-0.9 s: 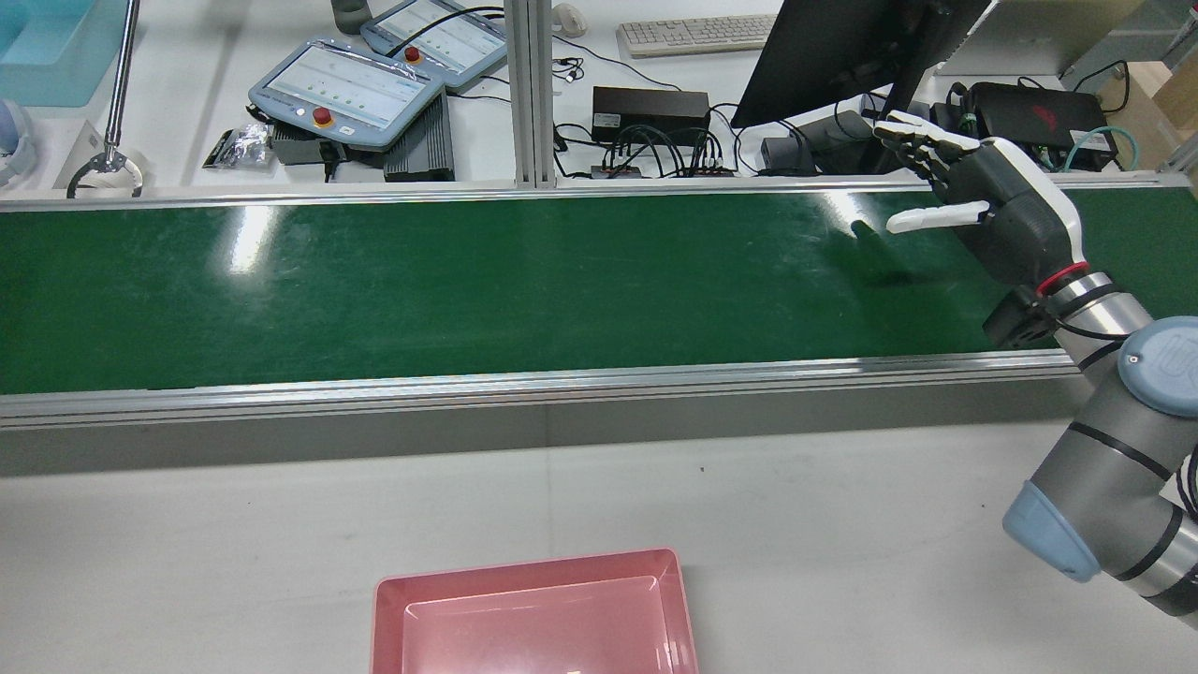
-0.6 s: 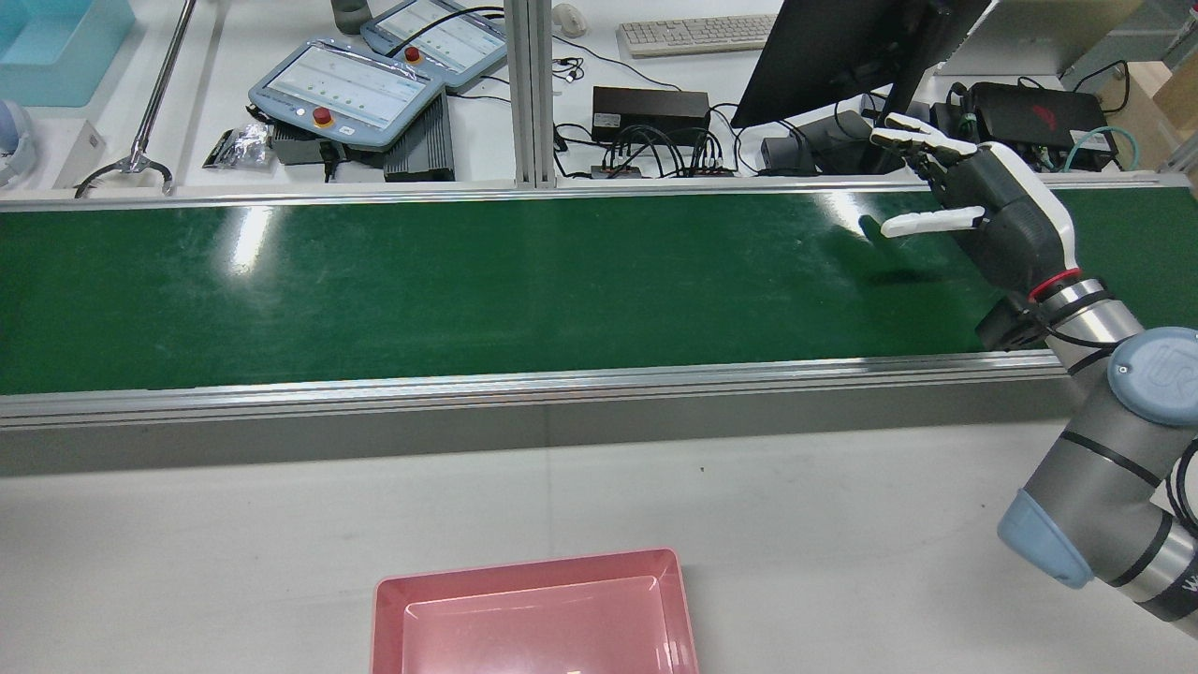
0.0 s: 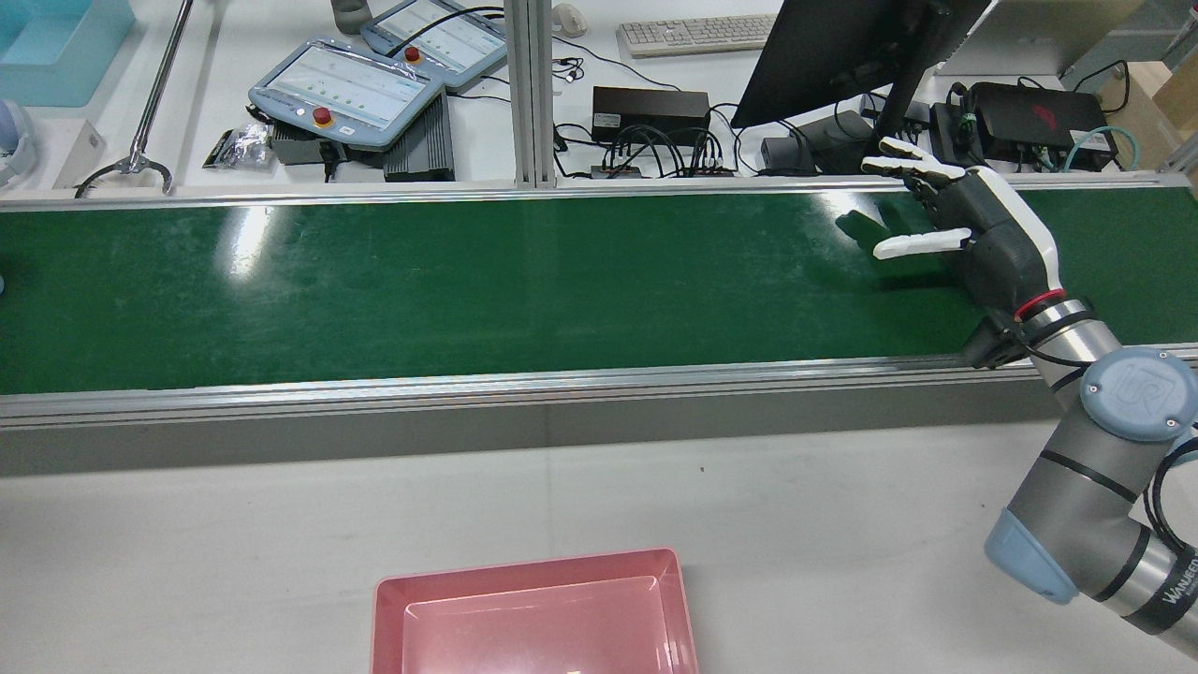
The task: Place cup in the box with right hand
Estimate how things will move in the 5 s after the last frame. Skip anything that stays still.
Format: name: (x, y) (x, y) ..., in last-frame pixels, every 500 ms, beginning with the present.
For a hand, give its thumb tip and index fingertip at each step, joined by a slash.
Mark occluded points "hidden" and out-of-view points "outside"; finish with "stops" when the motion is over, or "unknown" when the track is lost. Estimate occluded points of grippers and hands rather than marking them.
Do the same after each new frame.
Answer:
light blue plastic cup: hidden (42, 254) (129, 251) (217, 247) (308, 244) (401, 242) (488, 239) (577, 237) (666, 234) (750, 232) (829, 231)
right robot hand: (874, 251)/(863, 161) (872, 251)/(863, 163) (871, 253)/(862, 171) (868, 257)/(859, 177) (865, 262)/(855, 179) (863, 264)/(853, 181) (861, 267)/(848, 183) (859, 278)/(846, 183) (858, 272)/(846, 183) stops

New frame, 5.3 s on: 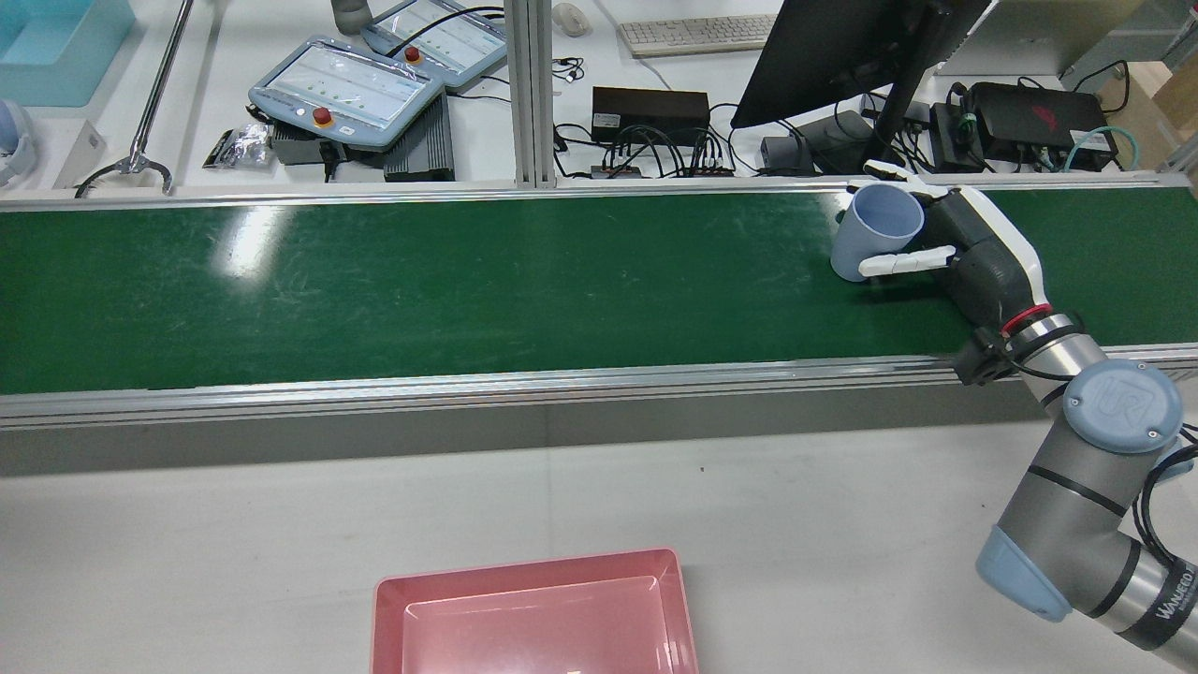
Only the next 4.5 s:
light blue plastic cup: (876, 230) (904, 209) (914, 205) (792, 320) (674, 455) (596, 608) (570, 627) (542, 616) (532, 616) (521, 616)
right robot hand: (861, 268)/(848, 183) (875, 238)/(864, 172) (873, 228)/(862, 175) (755, 366)/(727, 292) (641, 519)/(600, 429) (587, 666)/(526, 580) (625, 672)/(511, 585) (694, 608)/(582, 498) (853, 447)/(764, 343) (1011, 287)/(945, 187)

